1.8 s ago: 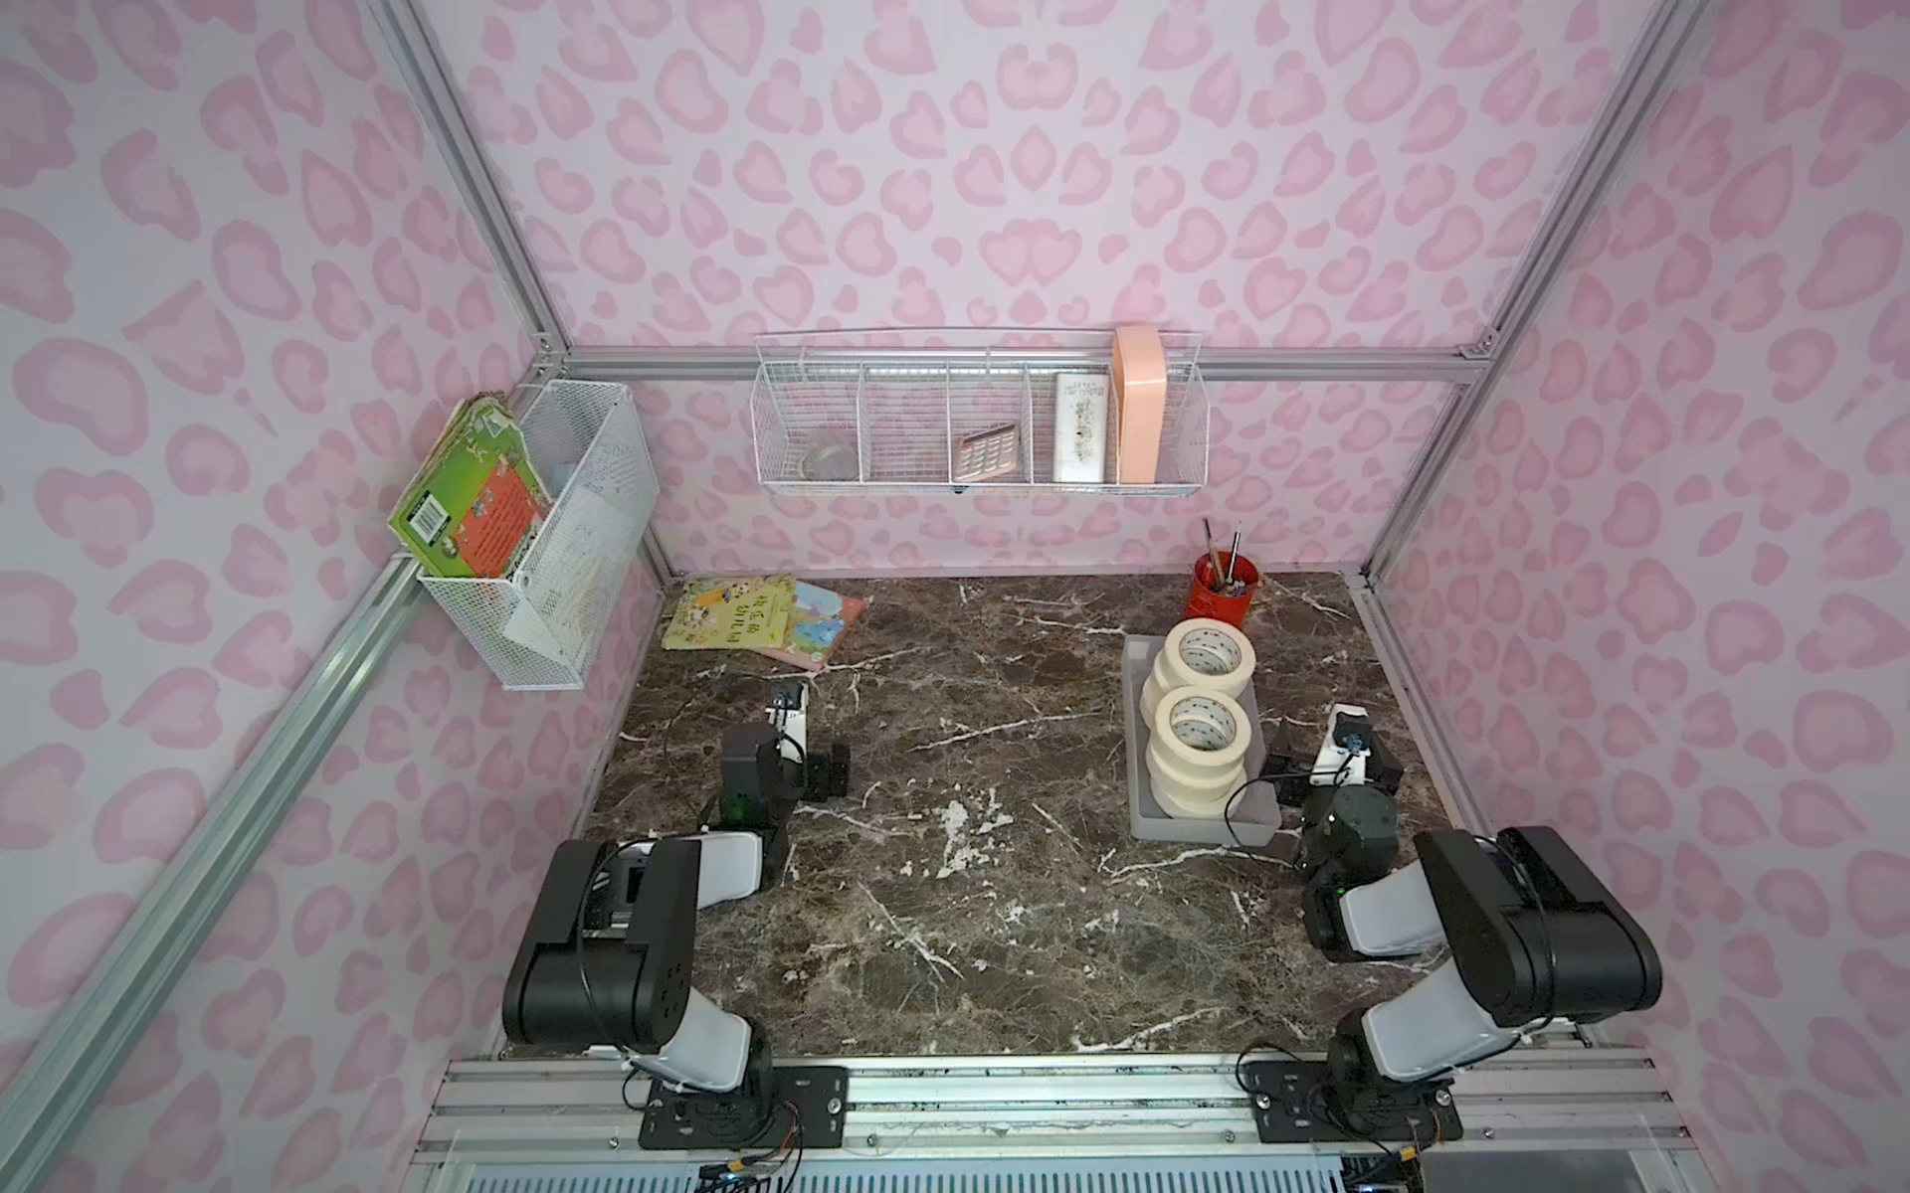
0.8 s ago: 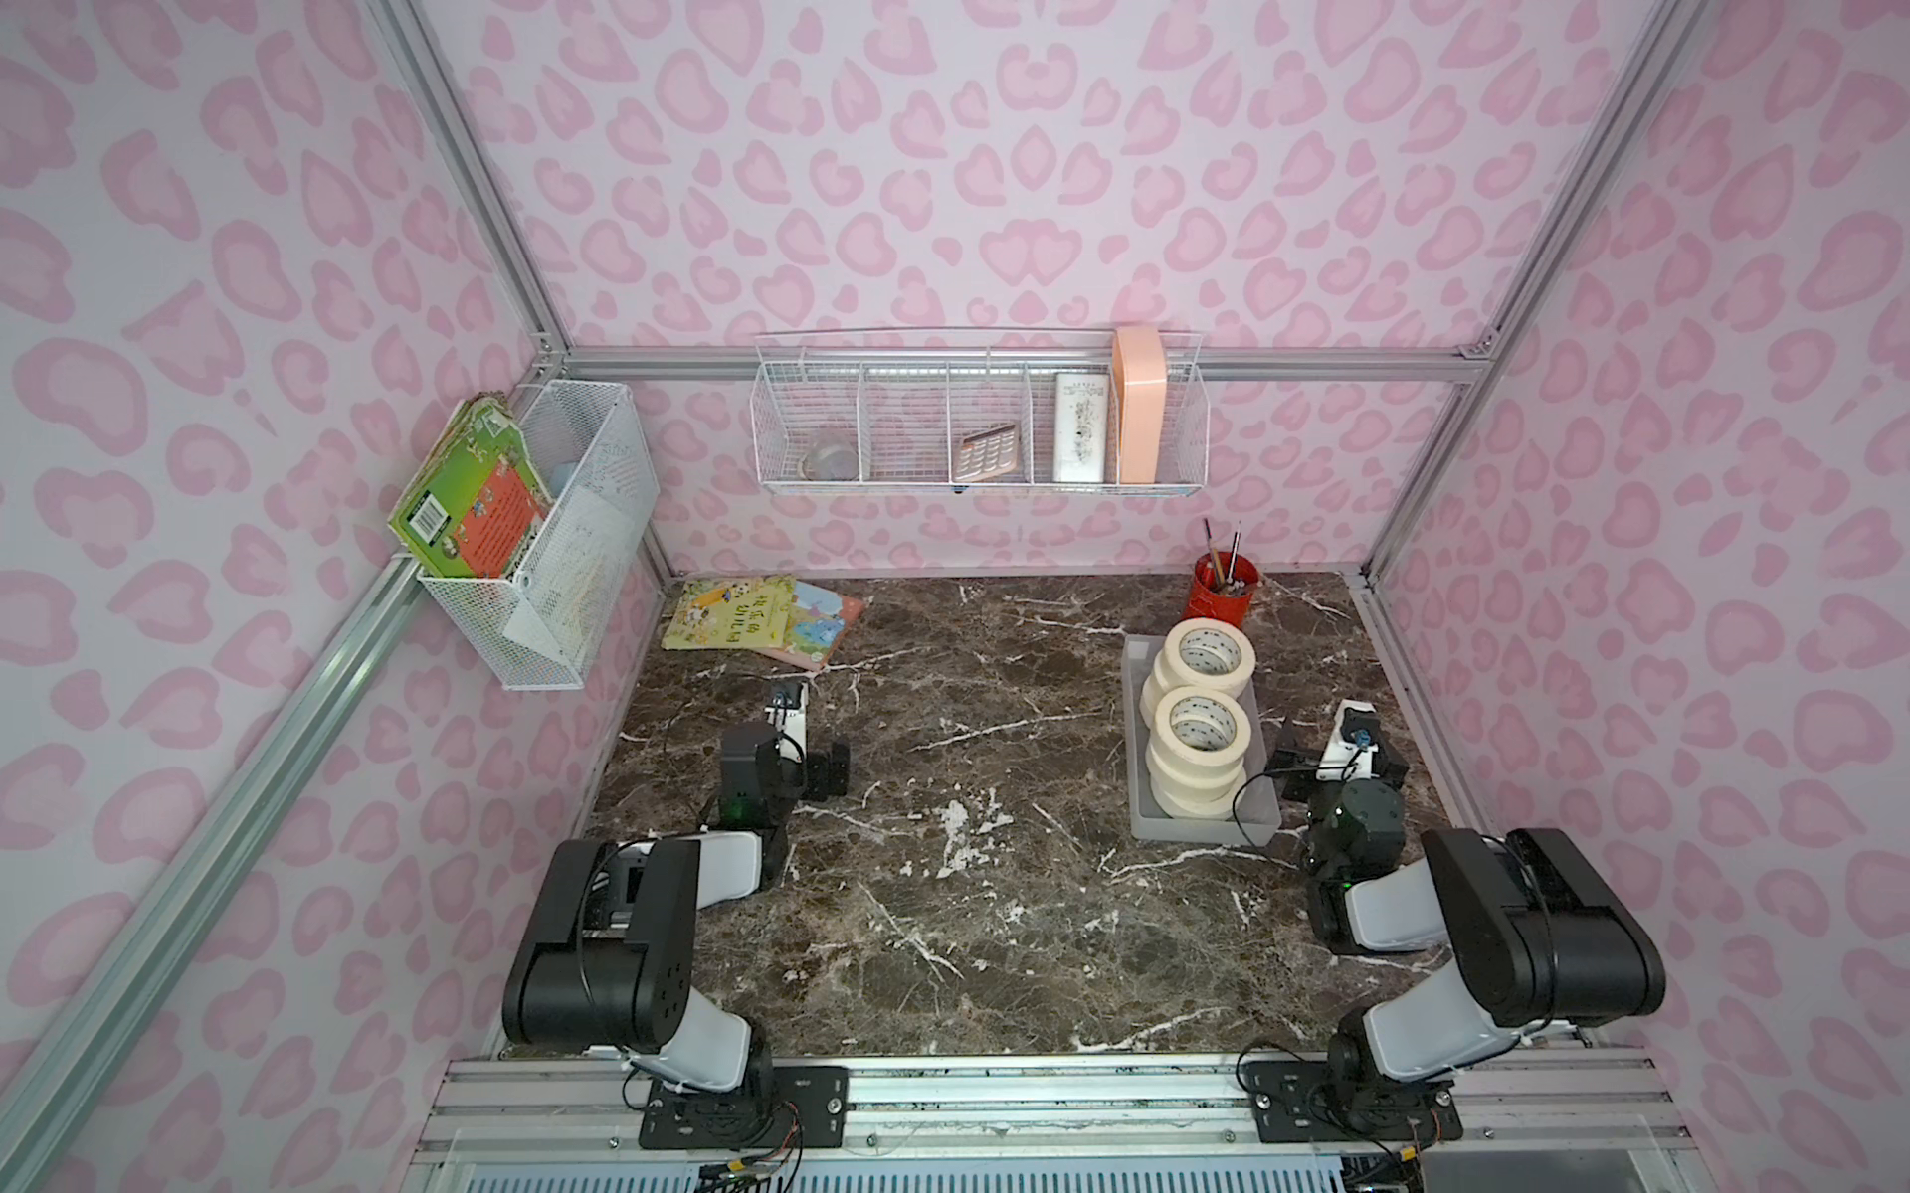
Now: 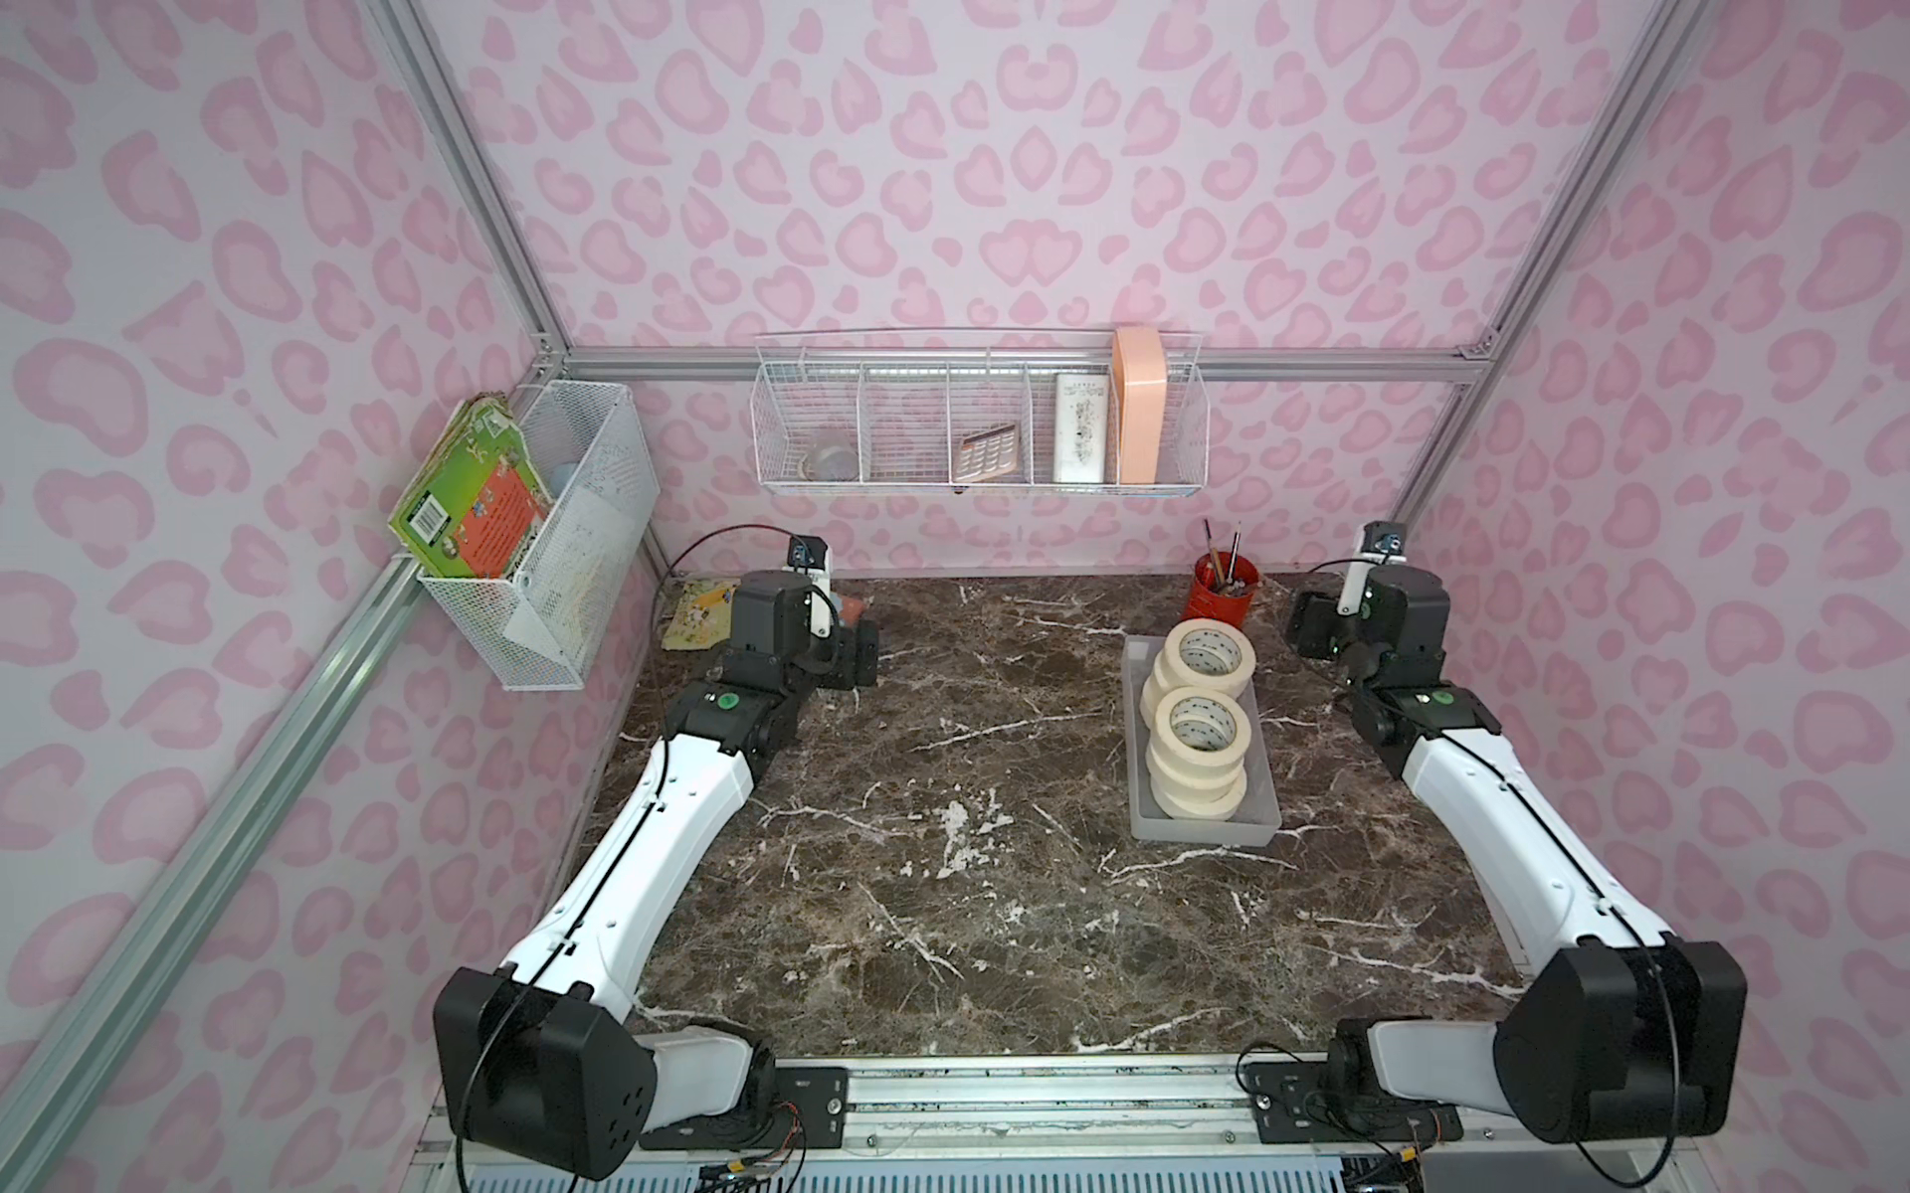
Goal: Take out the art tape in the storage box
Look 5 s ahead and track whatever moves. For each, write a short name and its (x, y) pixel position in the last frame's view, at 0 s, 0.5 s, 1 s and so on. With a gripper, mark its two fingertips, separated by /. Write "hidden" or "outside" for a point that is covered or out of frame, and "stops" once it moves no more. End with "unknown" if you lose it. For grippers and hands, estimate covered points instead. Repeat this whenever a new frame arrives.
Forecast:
cream masking tape roll: (1209, 656) (1209, 656) (1209, 656) (1185, 639) (1081, 679) (1030, 704) (996, 700) (918, 702) (833, 719) (817, 730) (818, 731)
left gripper: (794, 576)/(830, 576) (824, 605)/(857, 608) (842, 620)/(875, 623) (859, 608)/(892, 611) (932, 633)/(961, 642) (982, 659)/(1003, 671) (959, 661)/(979, 677) (886, 670)/(904, 686) (798, 691)/(816, 706) (775, 696)/(802, 710) (818, 654)/(851, 664)
right gripper: (1361, 564)/(1397, 564) (1290, 606)/(1322, 602) (1244, 639)/(1272, 633) (1217, 628)/(1239, 619) (1110, 659)/(1129, 646) (1056, 677)/(1074, 662) (1118, 647)/(1145, 636) (1194, 634)/(1227, 626) (1249, 649)/(1282, 643) (1258, 670)/(1290, 665) (1238, 705)/(1265, 696)

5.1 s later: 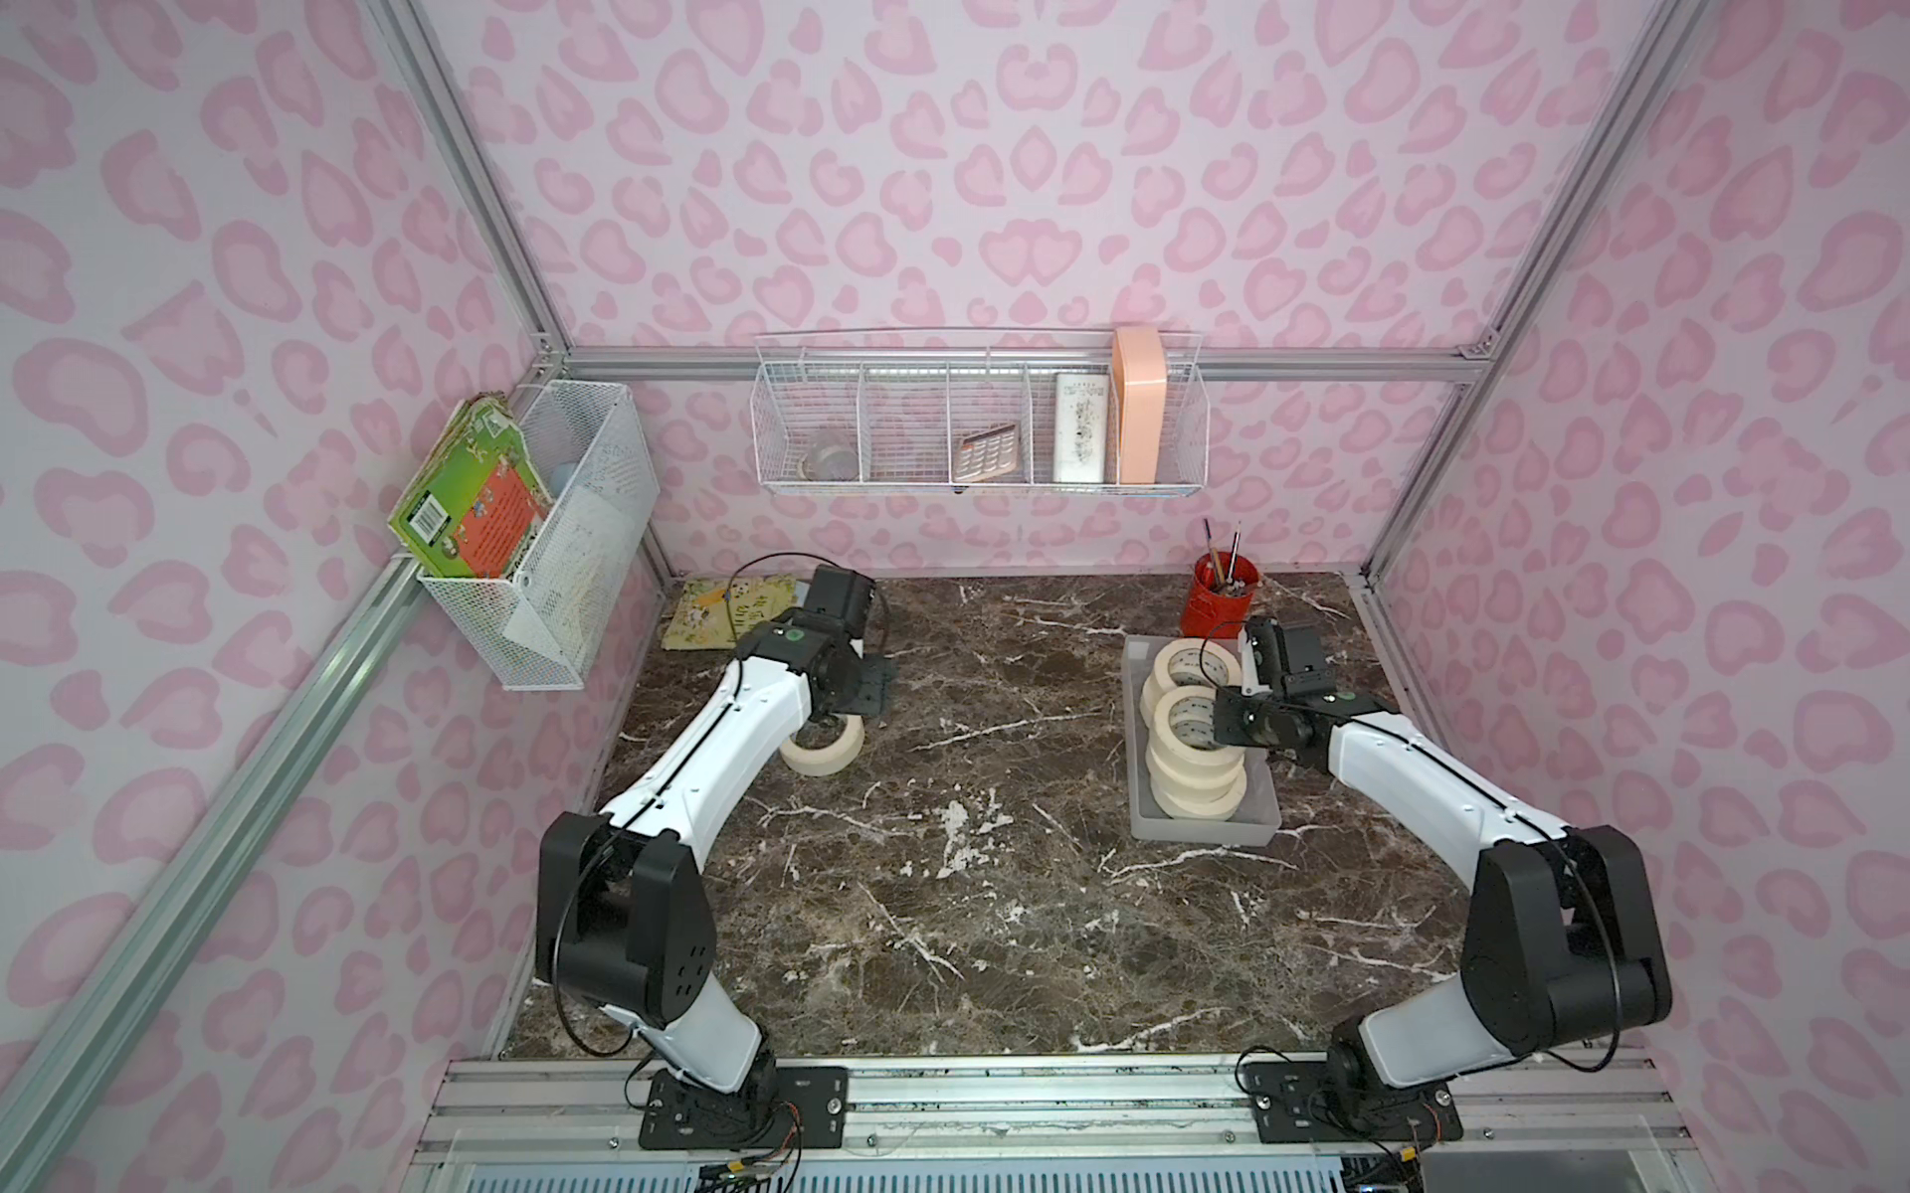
cream masking tape roll: (1200, 731) (1131, 701) (1042, 716) (1030, 722) (945, 717) (914, 721) stops
left gripper: (833, 641)/(865, 650) (964, 623)/(994, 635) (1003, 665)/(1027, 680) (1000, 683)/(1018, 698) (918, 683)/(933, 698) (885, 690)/(900, 705) (880, 678)/(907, 690) (931, 629)/(961, 641) (964, 665)/(994, 677) (989, 658)/(1019, 670) (1008, 661)/(1035, 675)
right gripper: (1233, 713)/(1256, 704) (1161, 683)/(1179, 668) (1068, 692)/(1086, 677) (1080, 677)/(1110, 662) (1212, 650)/(1247, 645) (1255, 647)/(1291, 644) (1255, 659)/(1290, 656) (1233, 713)/(1262, 704) (1230, 734)/(1253, 722) stops

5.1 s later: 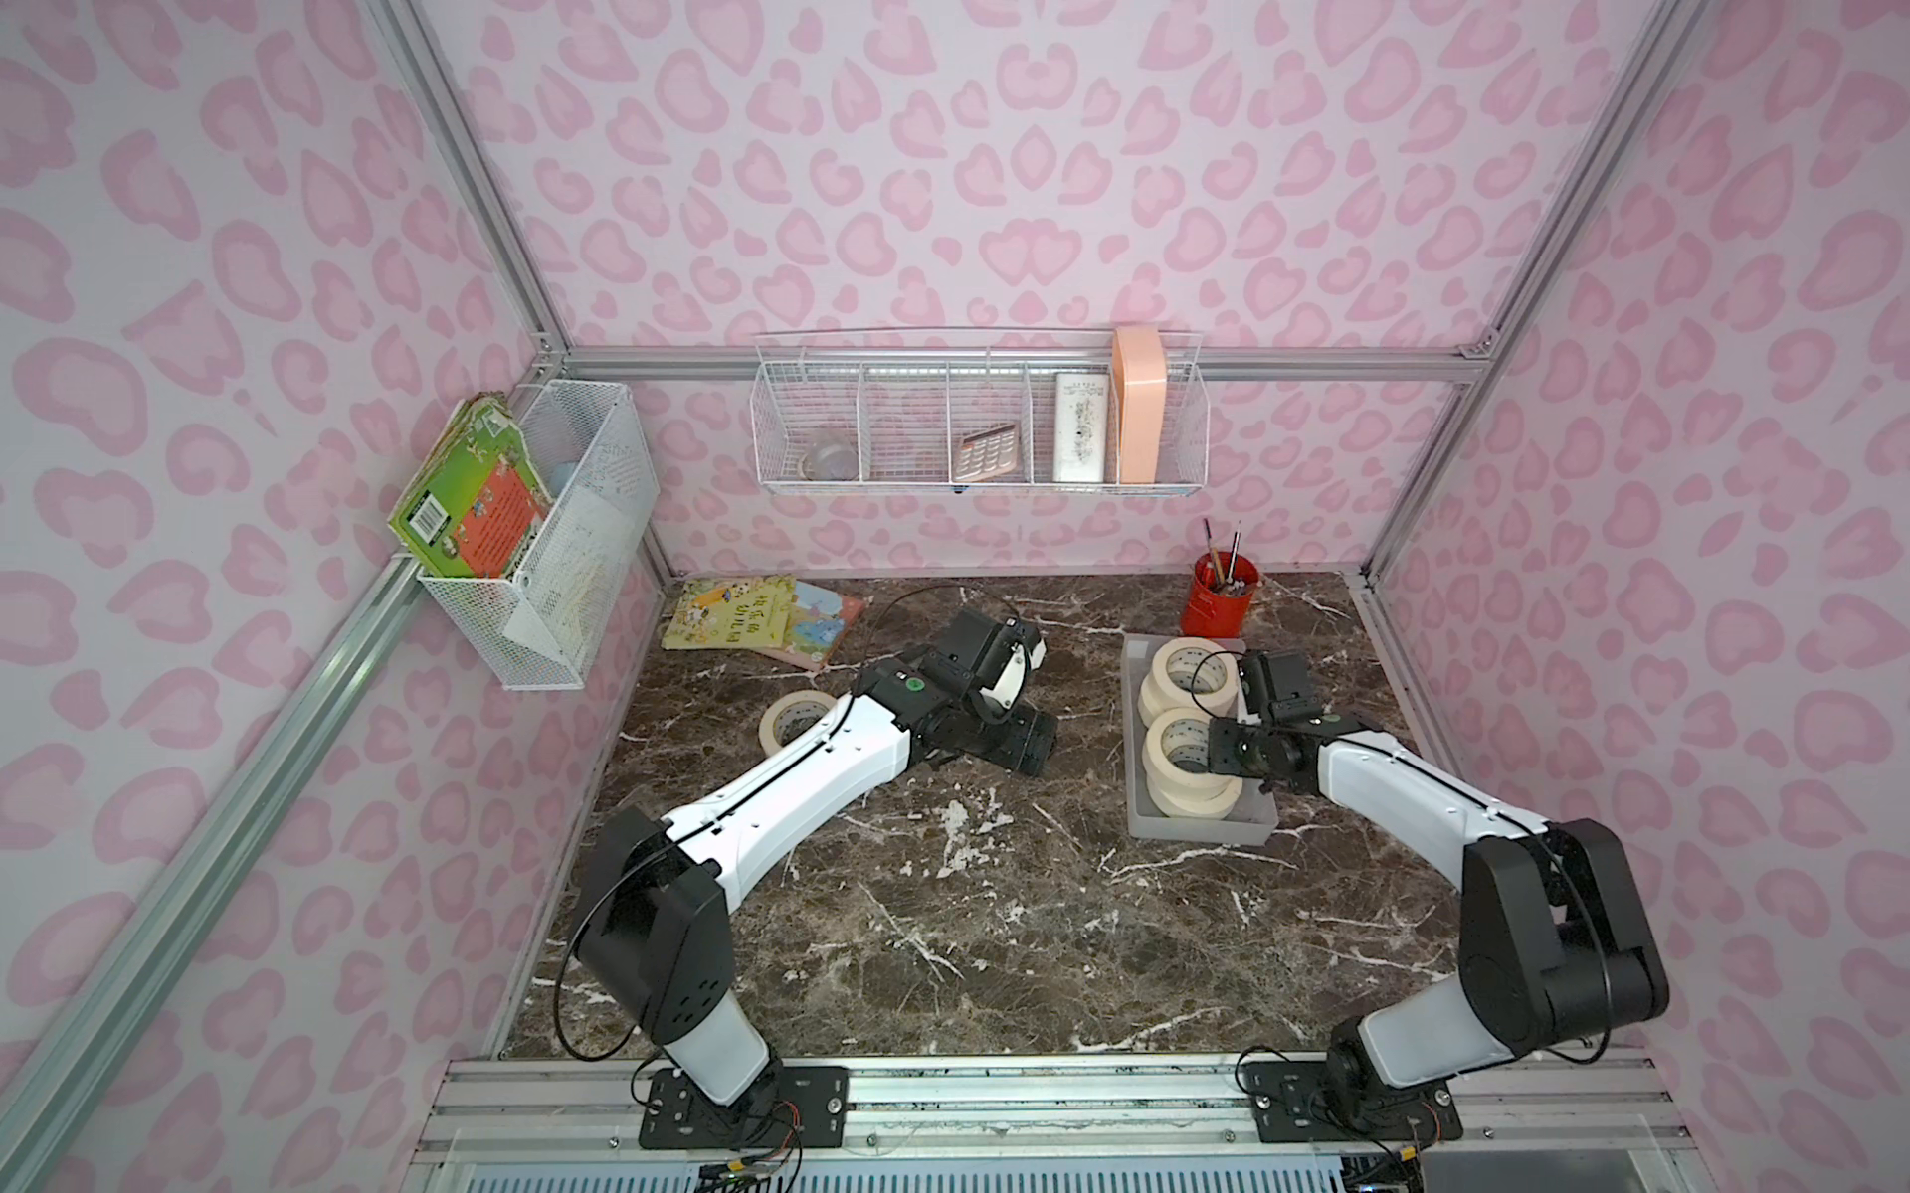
cream masking tape roll: (1194, 755) (1164, 731) (1112, 743) (1096, 756) (1012, 782) (849, 866) (829, 833) stops
cream masking tape roll: (1194, 680) (1194, 680) (1194, 680) (1194, 680) (1194, 680) (1194, 680) (1194, 680) (1191, 680) (1185, 680) (1176, 692) (1086, 747)
left gripper: (1012, 662)/(1038, 677) (1074, 656)/(1101, 674) (1083, 696)/(1106, 714) (1066, 717)/(1084, 732) (979, 740)/(994, 755) (817, 827)/(831, 845) (799, 800)/(814, 815) (773, 772)/(812, 781) (830, 734)/(863, 746) (964, 695)/(994, 710) (1021, 707)/(1046, 725)
right gripper: (1227, 740)/(1247, 728) (1197, 716)/(1215, 701) (1143, 721)/(1161, 706) (1149, 705)/(1177, 691) (1243, 638)/(1279, 635) (1266, 642)/(1299, 639) (1281, 657)/(1311, 651) (1247, 668)/(1277, 659) (1221, 671)/(1245, 662) (1209, 680)/(1230, 668) (1117, 725)/(1135, 710)

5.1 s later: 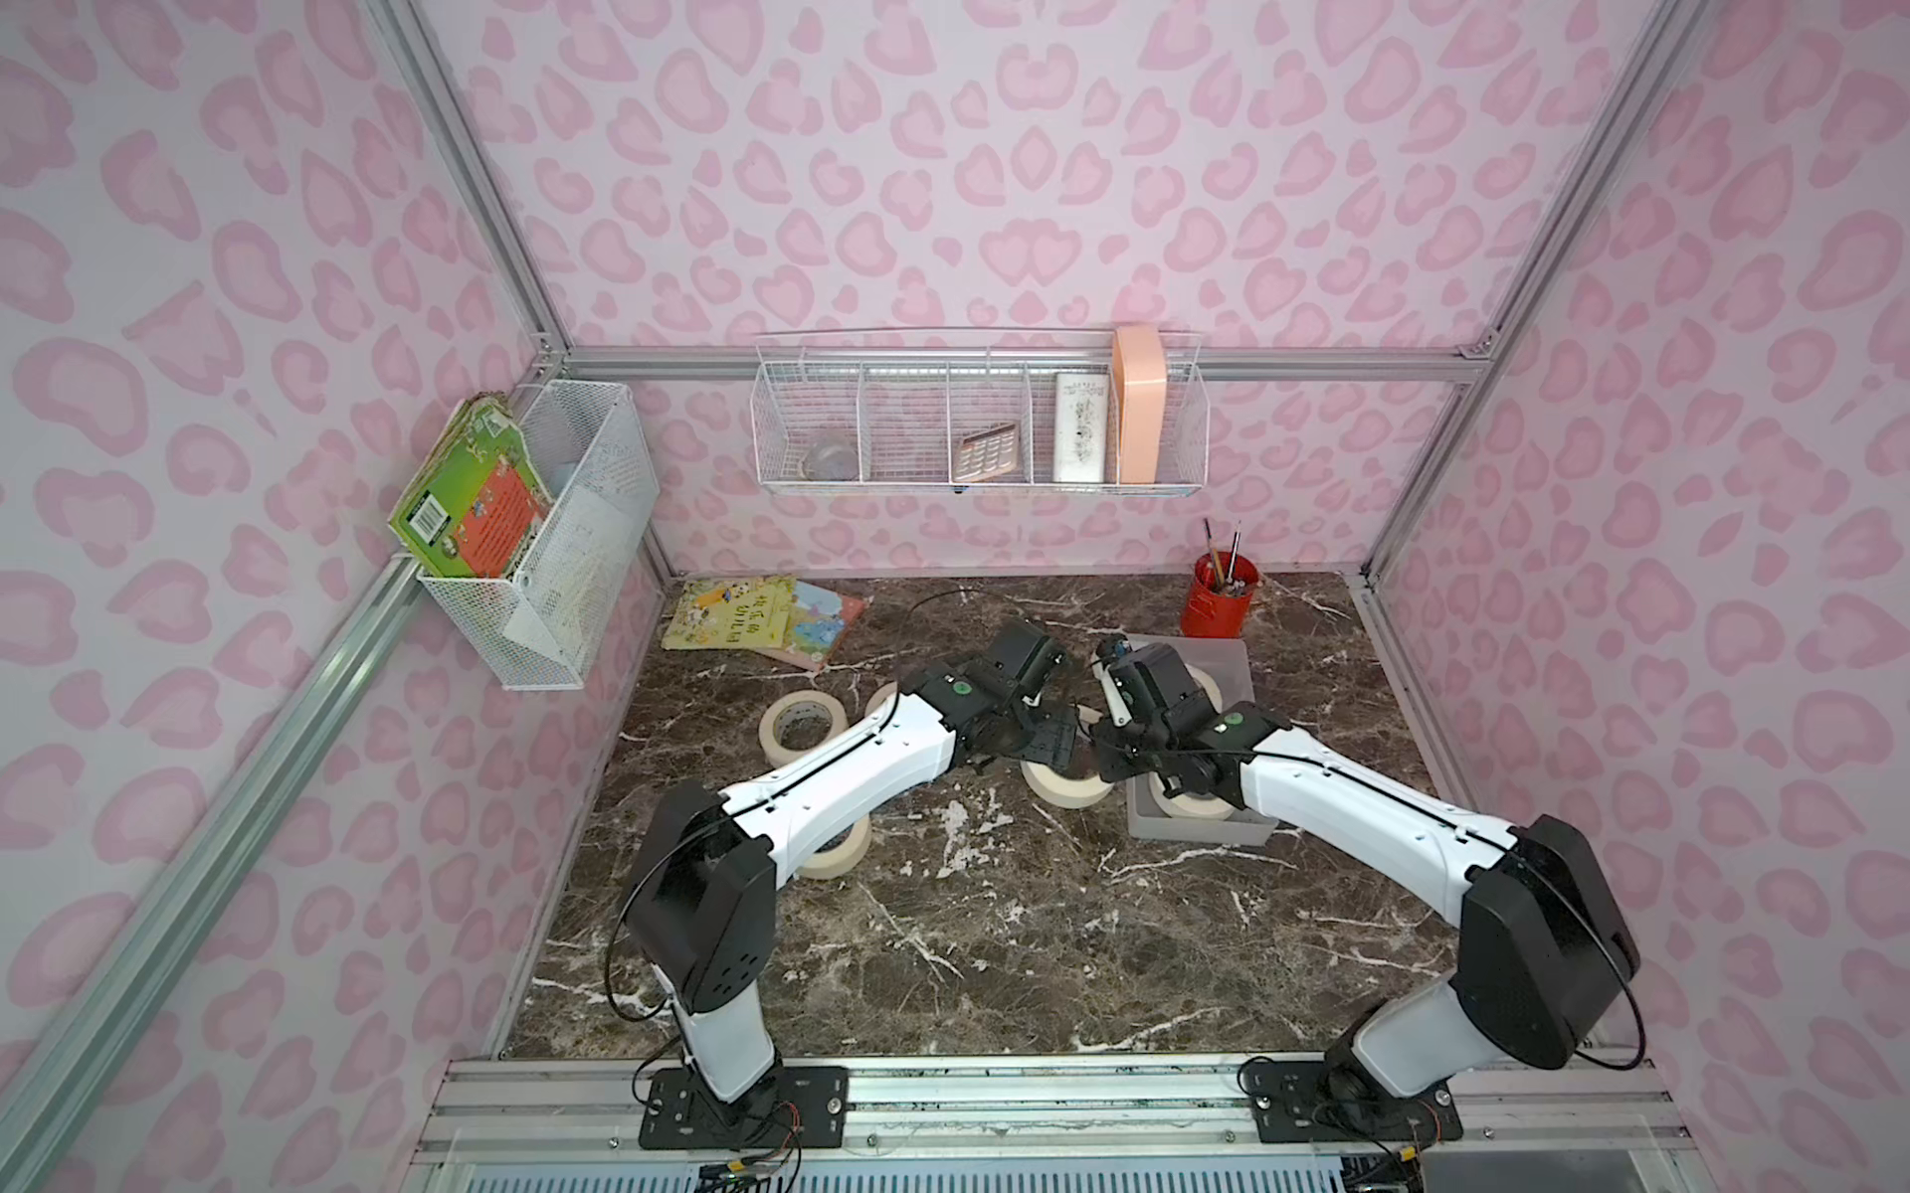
cream masking tape roll: (1068, 758) (1065, 764) (1037, 769) (943, 814) (917, 801) stops
cream masking tape roll: (1179, 701) (1179, 701) (1179, 701) (1179, 701) (1179, 701) (1180, 699) (1174, 699) (1097, 727) (1068, 741) (1056, 728) (1012, 710)
left gripper: (1033, 710)/(1056, 728) (1038, 725)/(1056, 740) (1013, 731)/(1030, 746) (926, 775)/(939, 793) (892, 763)/(910, 781) (894, 741)/(921, 759) (938, 690)/(968, 705) (1004, 684)/(1033, 699) (1032, 705)/(1053, 720) (1025, 693)/(1042, 707) (991, 677)/(1006, 692)
right gripper: (1098, 734)/(1116, 719) (1098, 728)/(1125, 713) (1186, 662)/(1219, 654) (1250, 666)/(1285, 659) (1239, 683)/(1271, 673) (1213, 689)/(1240, 678) (1203, 686)/(1224, 674) (1127, 708)/(1145, 694) (1106, 710)/(1126, 696) (1167, 656)/(1201, 647) (1250, 656)/(1285, 650)

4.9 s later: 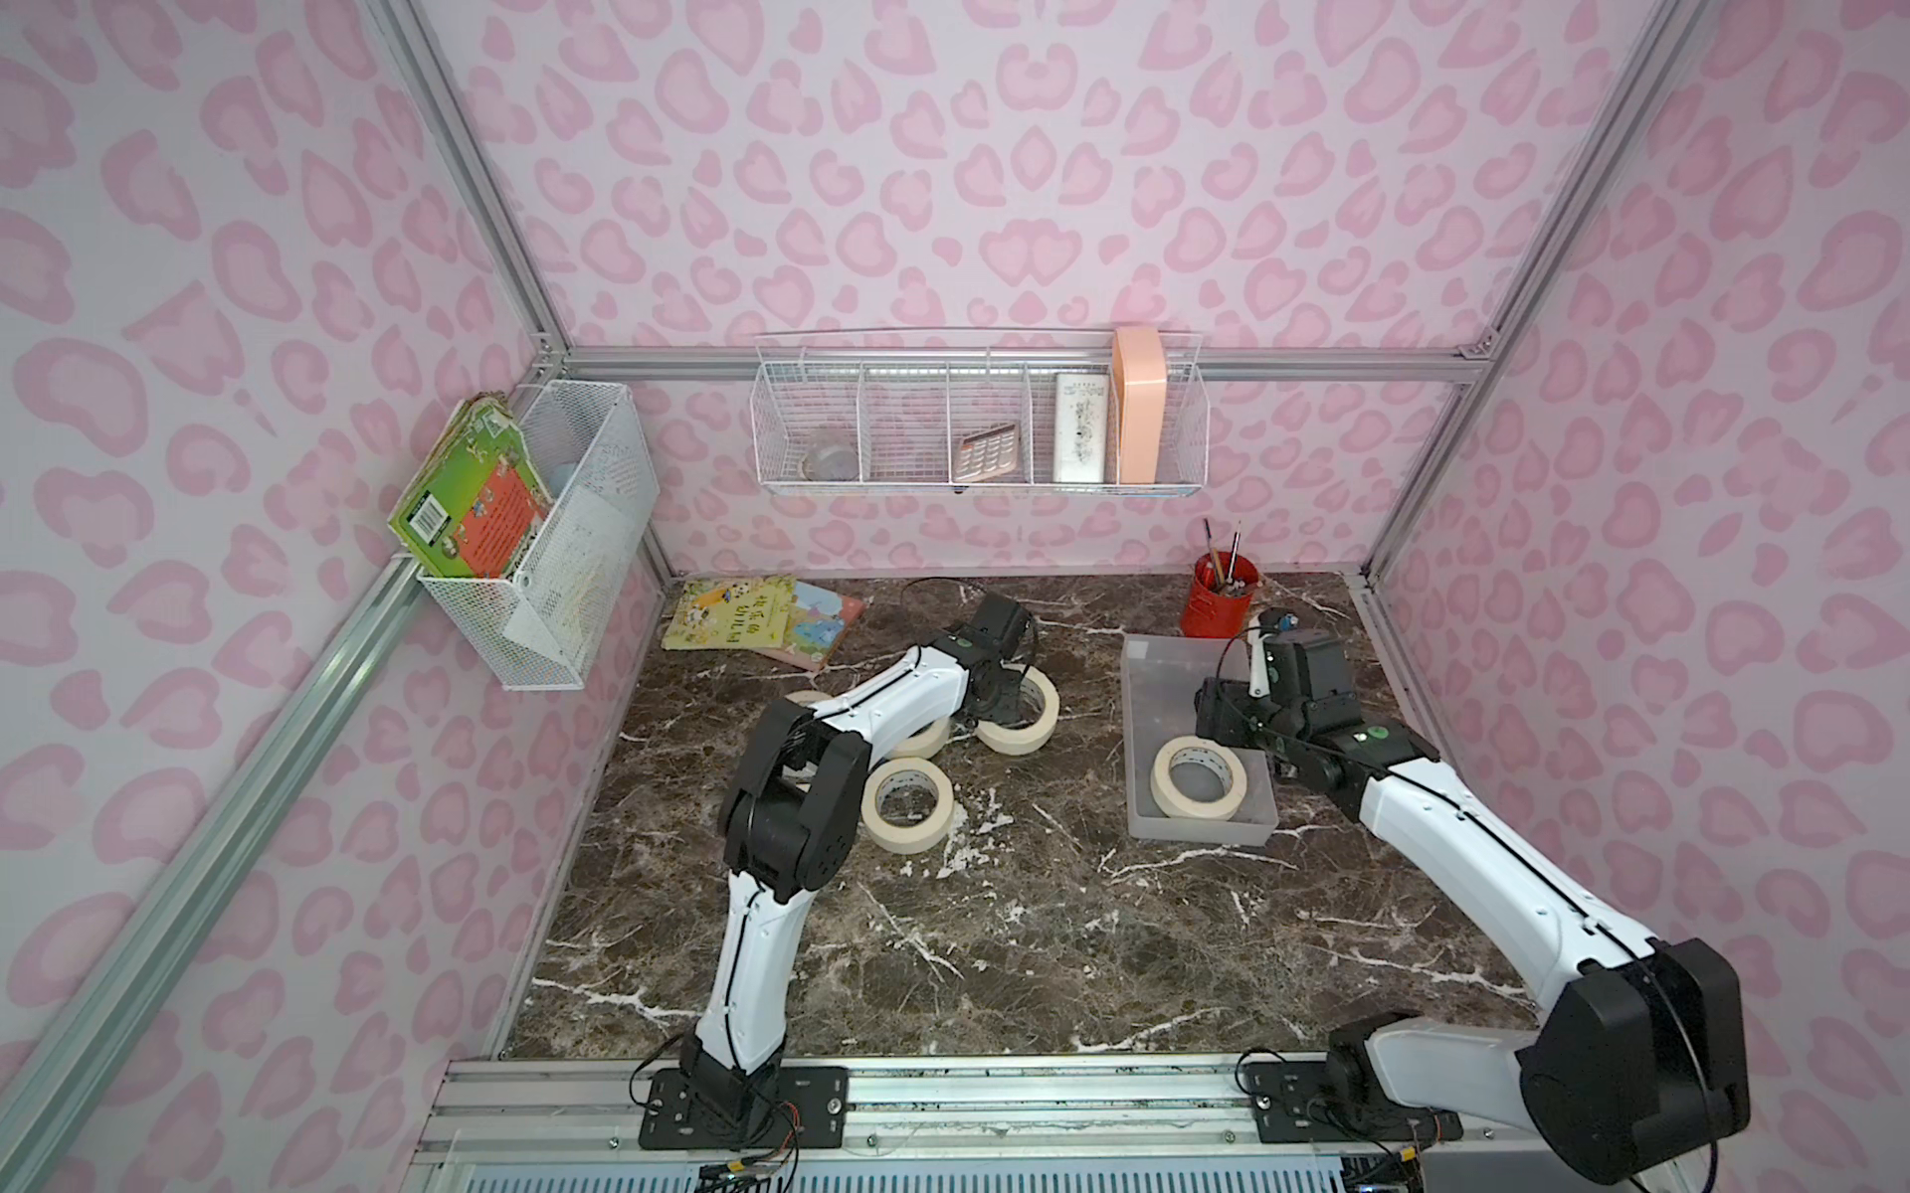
cream masking tape roll: (1197, 778) (1197, 778) (1197, 778) (1188, 767) (1155, 725) (1104, 739) (1090, 752) (1059, 777) (1002, 802) stops
left gripper: (994, 677)/(1009, 692) (973, 677)/(988, 692) (972, 660)/(1001, 675) (989, 656)/(1018, 671) (1027, 665)/(1054, 680) (1063, 689)/(1085, 706) (1061, 713)/(1079, 728) (1035, 738)/(1052, 754) (990, 762)/(1003, 779) (977, 734)/(1003, 750) (919, 674)/(952, 686)
right gripper: (1247, 653)/(1283, 647) (1265, 671)/(1298, 665) (1241, 727)/(1269, 716) (1221, 747)/(1241, 735) (1188, 707)/(1206, 695) (1135, 713)/(1155, 698) (1144, 699)/(1172, 685) (1203, 658)/(1237, 650) (1258, 654)/(1294, 652) (1279, 674)/(1315, 673) (1313, 734)/(1349, 737)

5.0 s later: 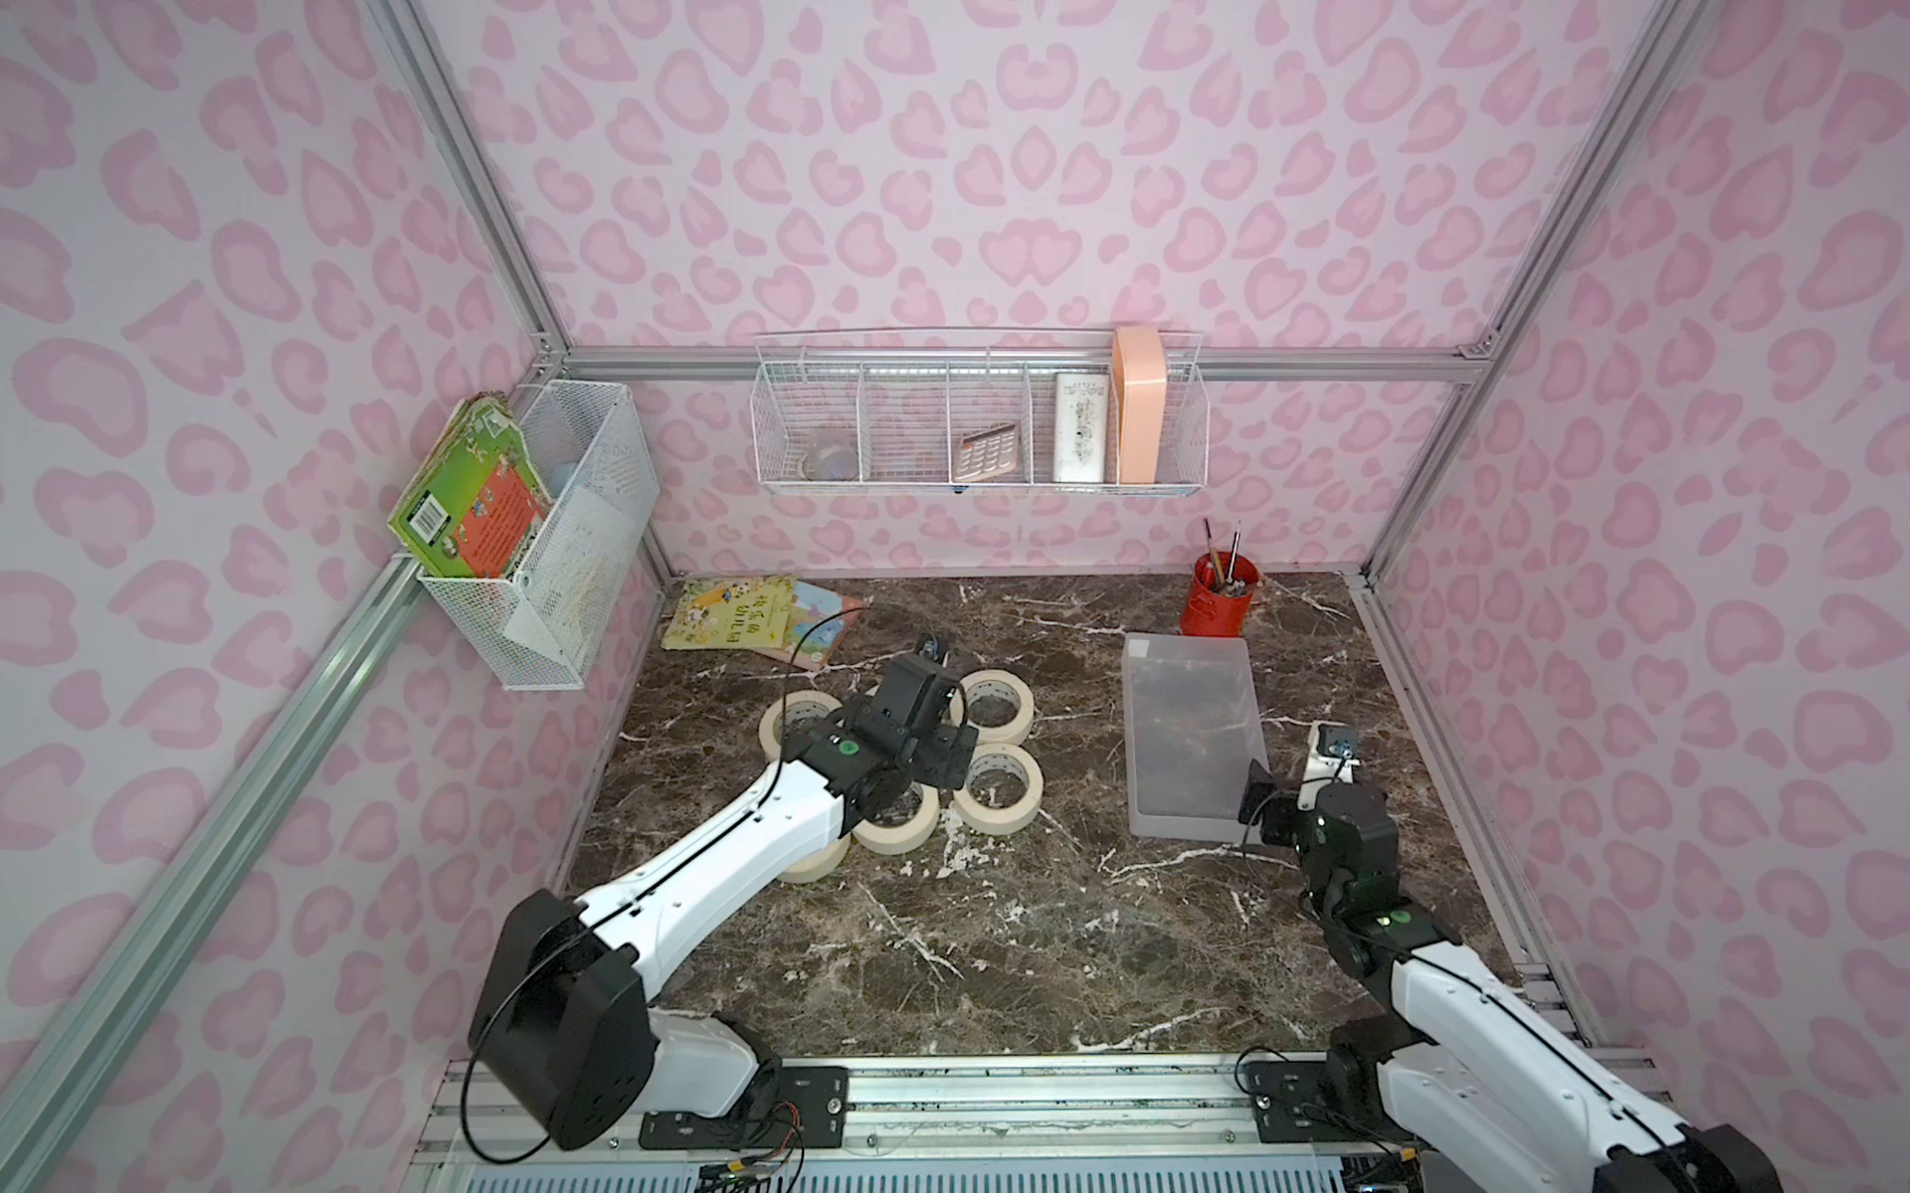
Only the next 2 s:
left gripper: (919, 674)/(952, 686) (818, 707)/(854, 710) (791, 704)/(827, 707) (783, 699)/(819, 700) (775, 693)/(811, 694)
right gripper: (1313, 734)/(1349, 737) (1346, 755)/(1382, 758) (1313, 740)/(1349, 740) stops

